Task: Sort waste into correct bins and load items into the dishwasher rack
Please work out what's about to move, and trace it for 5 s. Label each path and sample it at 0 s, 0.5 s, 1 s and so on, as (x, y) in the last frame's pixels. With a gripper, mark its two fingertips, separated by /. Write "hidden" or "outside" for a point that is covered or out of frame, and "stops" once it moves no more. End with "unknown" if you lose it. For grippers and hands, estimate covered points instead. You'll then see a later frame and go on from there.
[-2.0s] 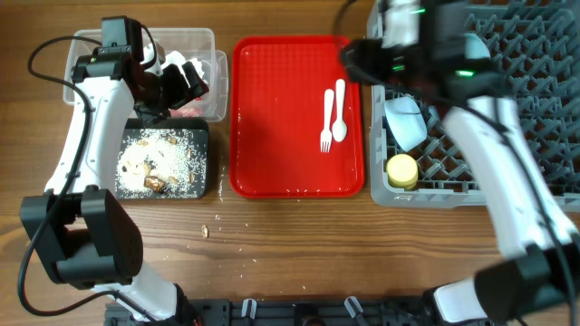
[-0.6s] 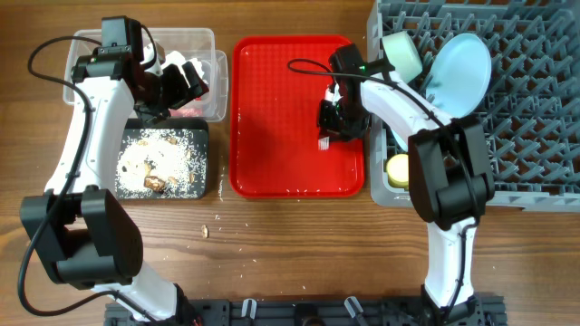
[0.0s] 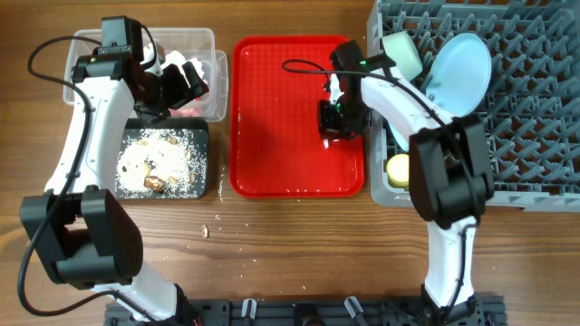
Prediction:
white plastic fork: (329, 118) hidden hidden (511, 117) stops
robot's right gripper: (329, 139)/(330, 139) (407, 94)/(408, 94) (456, 135)/(468, 148) (415, 109)/(435, 123) (331, 83)/(356, 89) (327, 129)/(350, 134) (334, 125)/(351, 130) (338, 126)/(345, 128) (339, 125)/(339, 125) (339, 111)/(339, 111) (452, 88)/(453, 88)

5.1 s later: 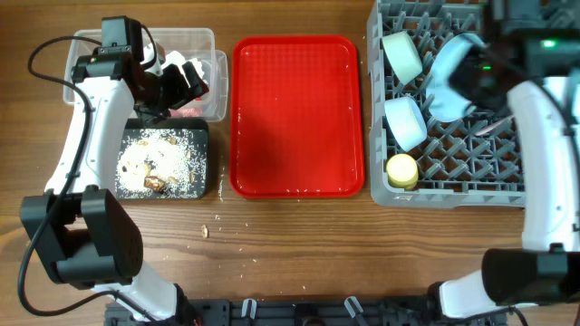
robot's left gripper: (172, 112)/(207, 90) (172, 112)/(207, 90) (172, 112)/(207, 90) (172, 112)/(207, 90) (171, 112)/(207, 90) (171, 112)/(207, 90) (171, 112)/(207, 90) (171, 112)/(207, 90) (167, 78)/(212, 69) (174, 145)/(219, 151) (164, 164)/(212, 172)
robot's right gripper: (485, 94)/(485, 94) (479, 123)/(484, 132) (439, 92)/(482, 119) (450, 80)/(499, 103) (416, 118)/(465, 124) (404, 159)/(446, 158) (398, 165)/(439, 163) stops

